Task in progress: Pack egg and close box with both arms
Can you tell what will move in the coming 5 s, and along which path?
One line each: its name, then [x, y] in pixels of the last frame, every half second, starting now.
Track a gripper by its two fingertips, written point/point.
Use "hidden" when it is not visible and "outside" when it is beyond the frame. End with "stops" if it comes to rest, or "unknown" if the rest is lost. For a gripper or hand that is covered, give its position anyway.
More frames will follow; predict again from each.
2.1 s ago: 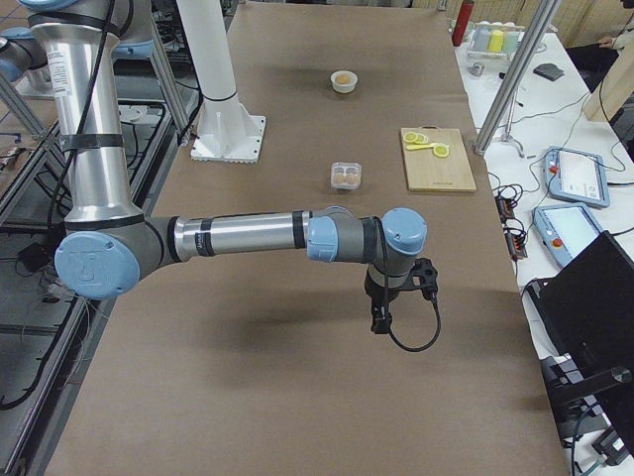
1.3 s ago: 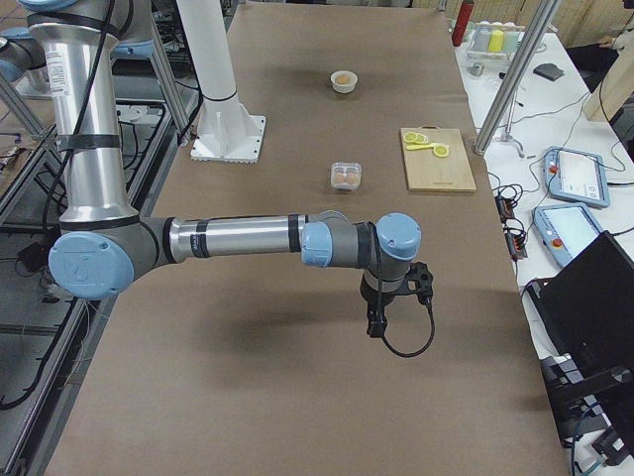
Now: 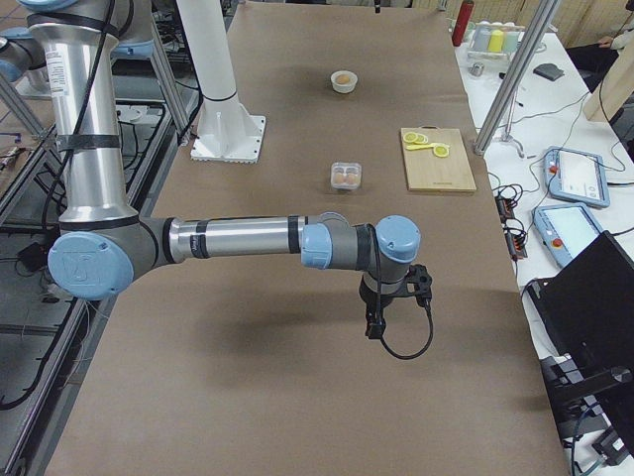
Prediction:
robot's left gripper: [376, 11]/[377, 18] [375, 30]/[376, 36] [373, 42]/[374, 49] [369, 55]/[371, 62] [363, 64]/[364, 72] [357, 68]/[358, 77] [352, 71]/[353, 80] [350, 73]/[351, 81] [347, 77]/[347, 86] stops

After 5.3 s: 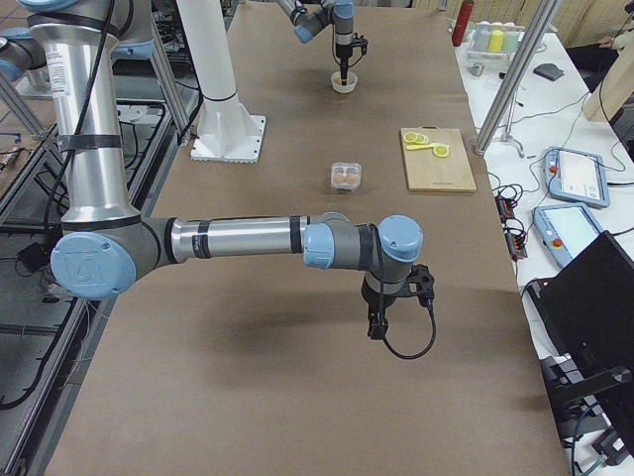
brown egg: [343, 79] [343, 79] [343, 79] [343, 79] [344, 79] [346, 78] [352, 83] [352, 94] [351, 107] [348, 121] [342, 136]
robot's left gripper: [345, 81]/[344, 89] [344, 83]/[344, 90] [343, 86]/[342, 92] [342, 87]/[342, 92] [341, 85]/[341, 90] [346, 83]/[346, 88] [352, 86]/[351, 91] [356, 96]/[356, 101] [353, 112]/[352, 117] [347, 128]/[346, 132] [343, 141]/[341, 145]

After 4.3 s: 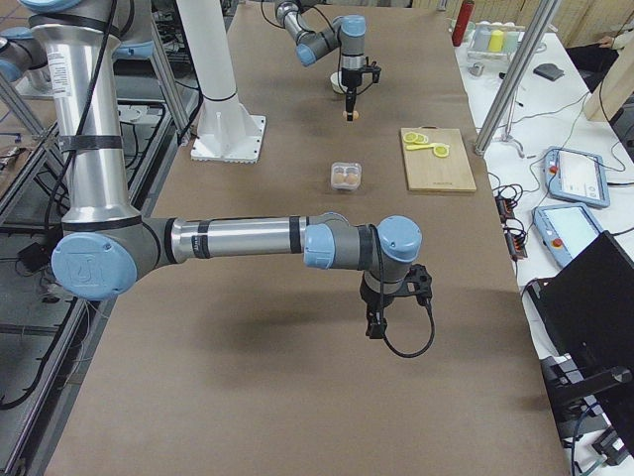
brown egg: [351, 115] [343, 132] [343, 142] [345, 147] [345, 152] [345, 157] [345, 161] [344, 162] [343, 163] [342, 164] [339, 166]
robot's left gripper: [349, 123]/[348, 128] [343, 137]/[341, 141] [344, 148]/[343, 151] [347, 155]/[345, 159] [351, 162]/[349, 166] [351, 164]/[349, 169] [346, 167]/[344, 171] stops

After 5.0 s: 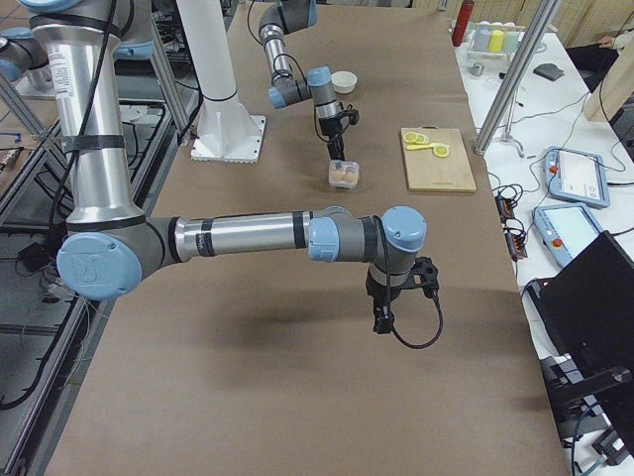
robot's left gripper: [343, 162]/[340, 169] [345, 147]/[342, 154] [357, 113]/[353, 122] [370, 81]/[364, 90] [383, 49]/[376, 58] [385, 24]/[378, 34] [380, 15]/[372, 25] [377, 7]/[369, 18] [372, 6]/[365, 16] [370, 1]/[363, 10] outside/[362, 5]
robot's right gripper: [372, 297]/[378, 330] [372, 297]/[377, 330] [371, 297]/[377, 331] [374, 295]/[380, 329] [374, 276]/[379, 309] [372, 241]/[376, 272] [370, 216]/[374, 245] [366, 202]/[372, 230] [364, 193]/[369, 219] [355, 176]/[361, 201] [349, 162]/[354, 186]

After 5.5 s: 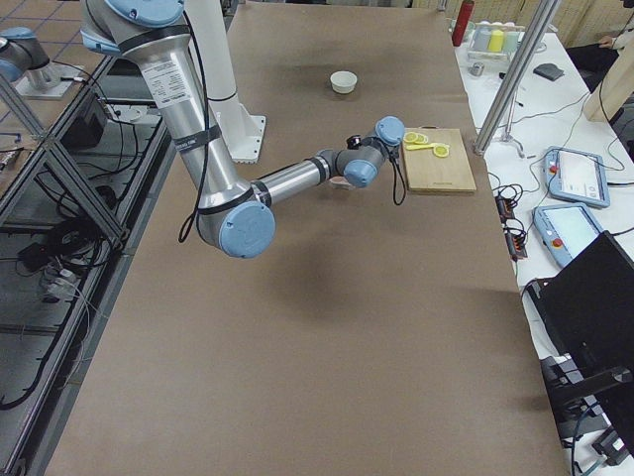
robot's left gripper: outside/[361, 3] outside/[361, 3] outside/[361, 2] outside/[360, 0] outside outside outside outside stops
robot's right gripper: [347, 157]/[353, 180] [348, 154]/[354, 177] [361, 156]/[367, 181] [389, 168]/[393, 194] [412, 205]/[415, 234] [421, 266]/[428, 299] [408, 311]/[414, 346] [404, 318]/[410, 353] [397, 322]/[401, 357] [376, 322]/[380, 358] [375, 315]/[379, 350]

